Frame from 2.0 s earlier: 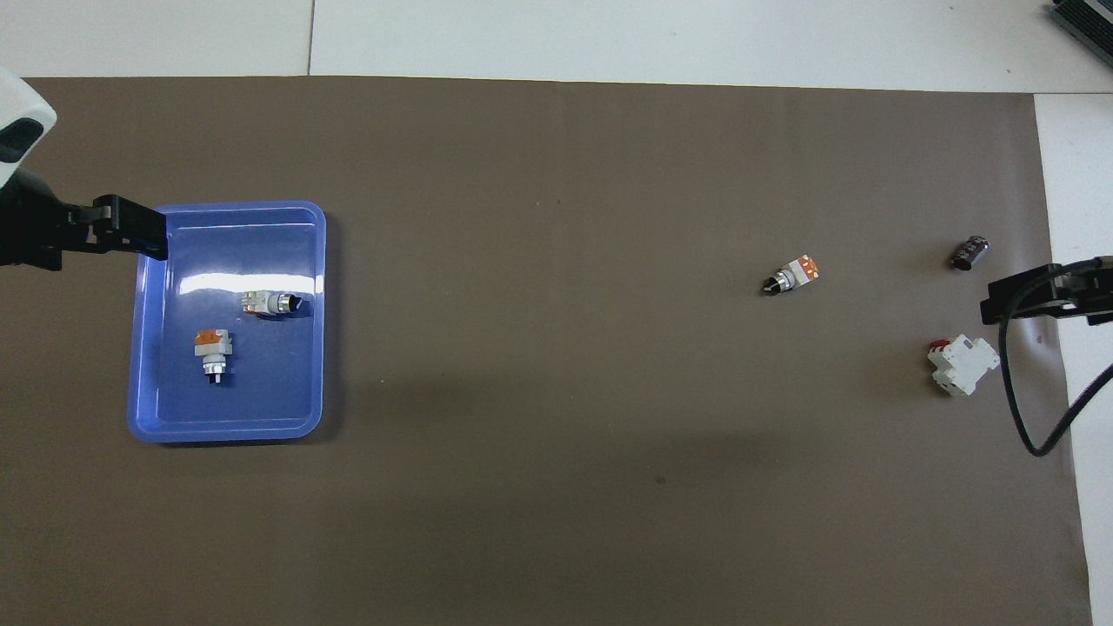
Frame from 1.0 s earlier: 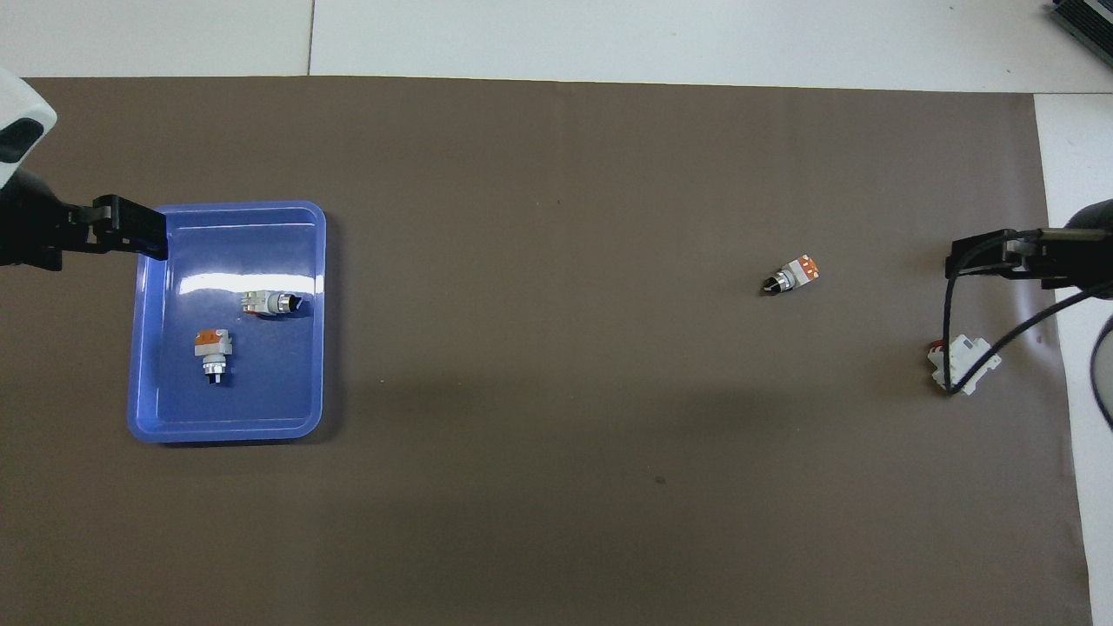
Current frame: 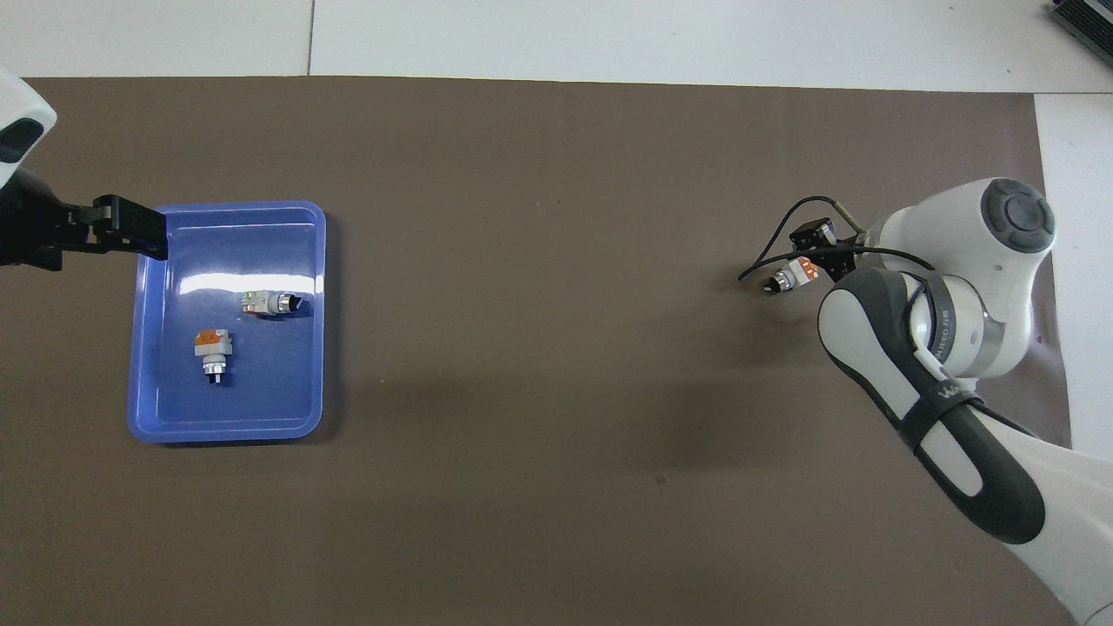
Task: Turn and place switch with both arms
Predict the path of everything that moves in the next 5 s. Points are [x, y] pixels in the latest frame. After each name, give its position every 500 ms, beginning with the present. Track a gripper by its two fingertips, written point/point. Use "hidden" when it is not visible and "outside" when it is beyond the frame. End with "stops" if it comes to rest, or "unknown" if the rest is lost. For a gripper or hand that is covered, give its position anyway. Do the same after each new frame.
white and orange rotary switch: [793, 275] [794, 276] [799, 282] [781, 273] [720, 257] [600, 266] [486, 289] [450, 304] stops
robot's left gripper: [157, 249]/[56, 258] [157, 249]/[56, 258] [157, 249]/[56, 258] [157, 249]/[56, 258] [157, 249]/[56, 258] [158, 248]/[57, 258] [216, 244]/[126, 264] [273, 228]/[209, 285] [228, 212]/[185, 292] [277, 244]/[244, 329] [336, 272]/[326, 333]
robot's right gripper: [827, 305]/[790, 256] [815, 304]/[781, 256] [808, 298]/[783, 264] [789, 278]/[776, 254] [727, 269]/[719, 235] [601, 288]/[599, 245] [484, 306]/[480, 262] [441, 329]/[436, 286] stops

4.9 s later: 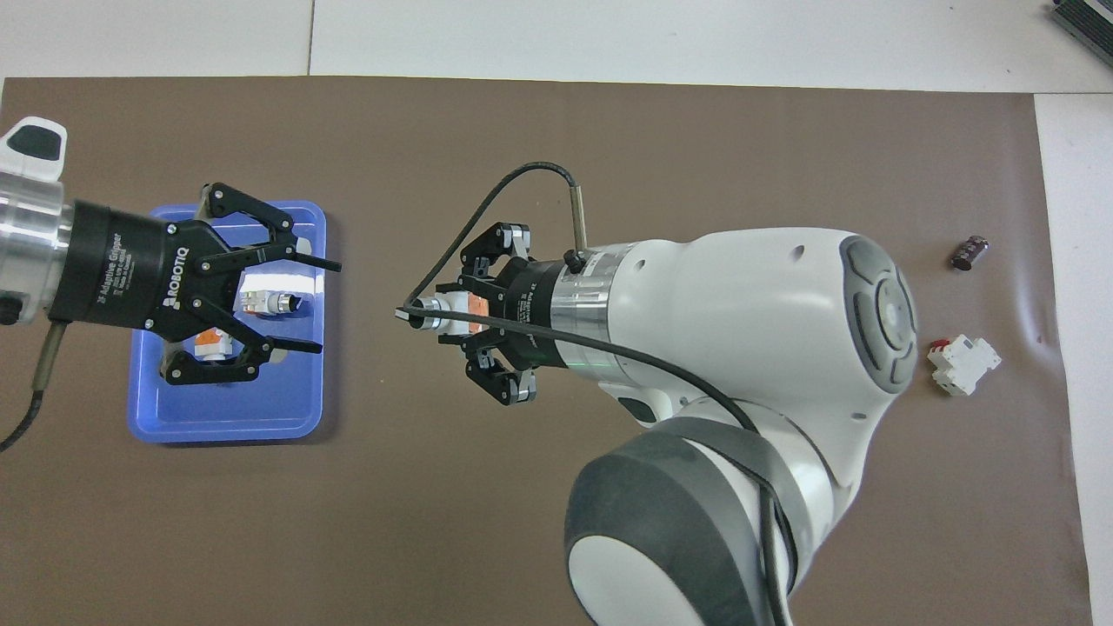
robot's left gripper: [333, 268]/[315, 343] [324, 247]/[328, 289] [360, 259]/[369, 295] [376, 282]/[385, 317] [381, 309]/[389, 345] [398, 319]/[405, 356] [398, 319]/[405, 355] [396, 318]/[403, 354] [390, 305]/[400, 356] stops

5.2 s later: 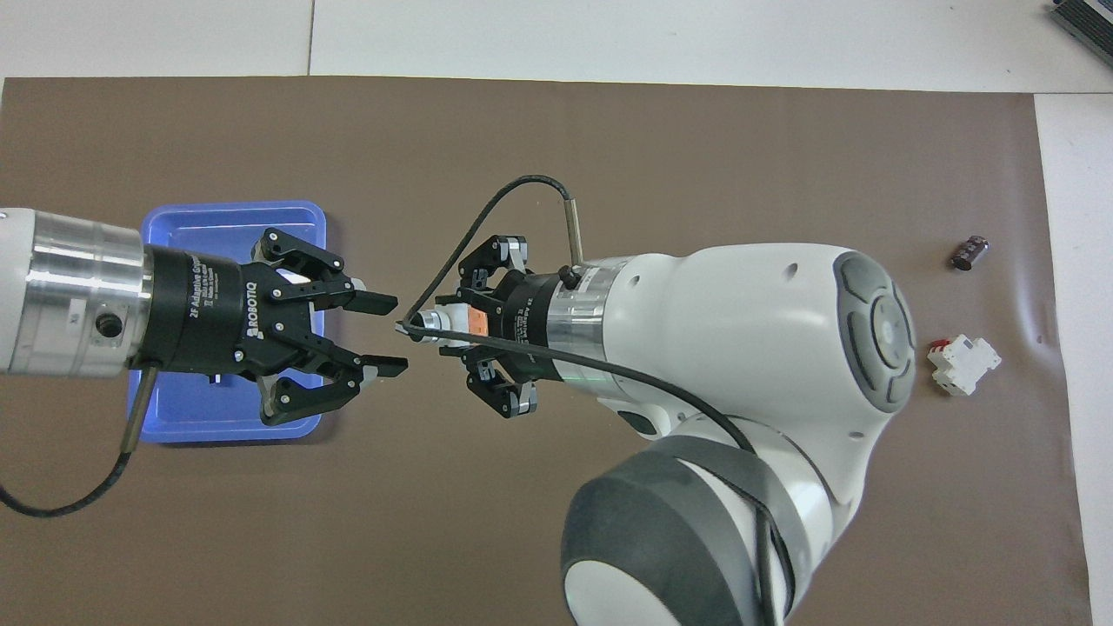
white and orange rotary switch: [447, 325] [447, 325] [447, 325] [447, 325] [447, 326] [445, 328] [442, 329] [439, 330] [430, 333] [417, 336] [383, 331]
robot's left gripper: [389, 307]/[399, 364] [385, 311]/[395, 368] [387, 307]/[398, 363] [398, 306]/[410, 363] [411, 310]/[421, 355] [407, 318]/[412, 341] [407, 326]/[409, 336] [402, 326]/[406, 336] [389, 328]/[395, 334] [379, 336]/[384, 339] [367, 336]/[373, 338]
robot's right gripper: [446, 345]/[443, 302] [446, 345]/[443, 302] [446, 345]/[443, 302] [446, 345]/[443, 302] [446, 347]/[443, 303] [445, 350]/[442, 306] [444, 351]/[440, 308] [441, 352]/[437, 309] [430, 353]/[426, 310] [421, 359]/[416, 317] [411, 358]/[407, 317]

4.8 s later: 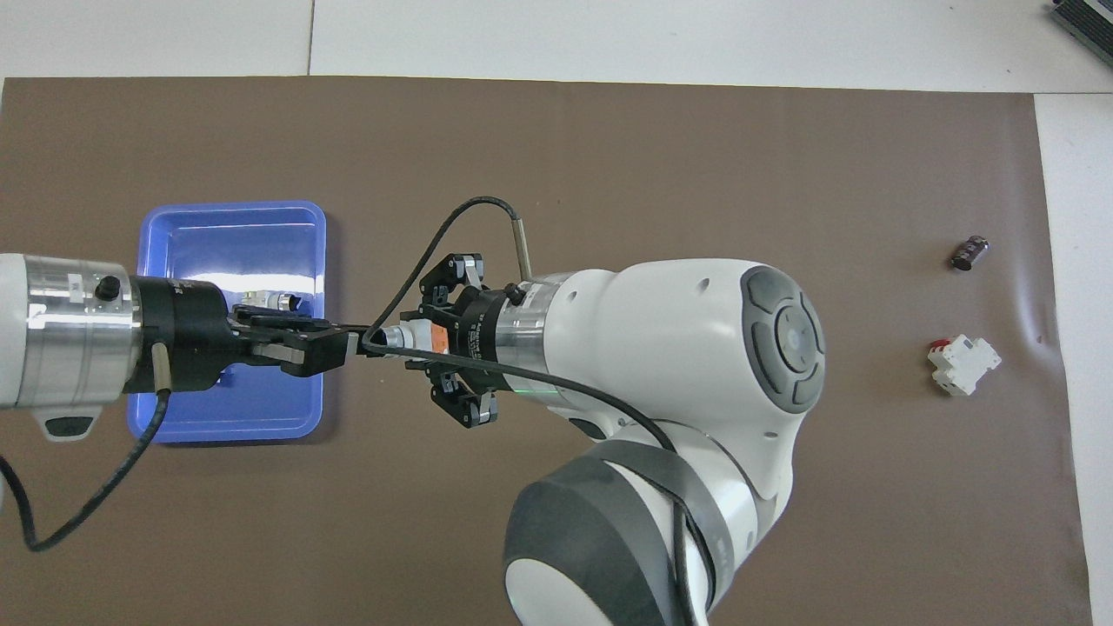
white and orange rotary switch: [409, 337] [342, 321] [329, 325] [290, 331] [269, 358] [264, 386] [293, 390] [294, 377] stops
robot's left gripper: [369, 336]/[375, 339] [295, 316]/[301, 318] [303, 325]/[310, 329] [262, 328]/[268, 334] [225, 353]/[227, 361] [230, 381]/[228, 388] [233, 336]/[206, 381] [221, 313]/[165, 347] [166, 324]/[91, 342] [140, 292]/[60, 288] [195, 284]/[120, 279]
robot's right gripper: [412, 359]/[408, 317] [452, 363]/[445, 281] [573, 342]/[532, 256] [743, 269]/[677, 214] [892, 254]/[809, 238] [1059, 294]/[968, 279] [1098, 297]/[997, 288] [1100, 292]/[998, 293] [1094, 298]/[995, 298] stops

